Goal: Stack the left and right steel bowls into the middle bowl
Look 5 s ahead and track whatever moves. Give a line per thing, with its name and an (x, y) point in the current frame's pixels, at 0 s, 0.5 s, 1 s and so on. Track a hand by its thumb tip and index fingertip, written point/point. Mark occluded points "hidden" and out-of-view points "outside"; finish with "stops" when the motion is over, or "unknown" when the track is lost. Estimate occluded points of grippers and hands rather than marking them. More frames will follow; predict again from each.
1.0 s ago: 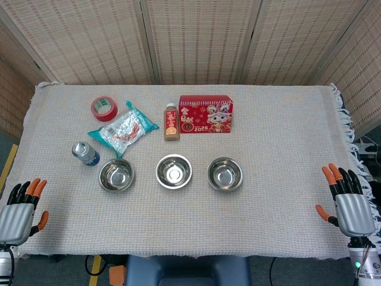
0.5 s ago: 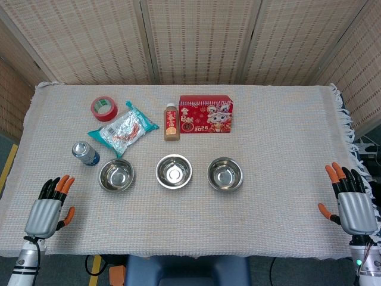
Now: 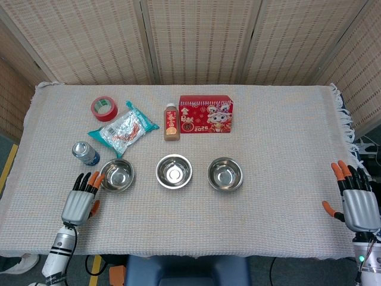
steel bowl: (117, 175) (117, 175) (120, 169) (143, 164) (169, 166) (174, 172) stops
steel bowl: (225, 174) (225, 174) (225, 174) (225, 174) (225, 174) (225, 174) (225, 174) (225, 174) (223, 173) (208, 168) (174, 168)
left robot hand: (98, 201)/(104, 175) (106, 194)/(108, 168) (113, 185)/(114, 160) (136, 179)/(138, 155) (163, 178)/(168, 156) (166, 184)/(177, 163) (121, 192)/(131, 167) (57, 205)/(57, 175) (44, 202)/(41, 172) (43, 202)/(40, 172) (41, 203)/(38, 173)
right robot hand: (323, 202)/(332, 163) (323, 202)/(332, 164) (323, 203)/(332, 164) (323, 204)/(332, 165) (331, 202)/(344, 163) (342, 202)/(360, 162) (318, 206)/(324, 166) (257, 199)/(251, 162) (232, 189)/(223, 159) (217, 186)/(207, 157) (186, 184)/(172, 156)

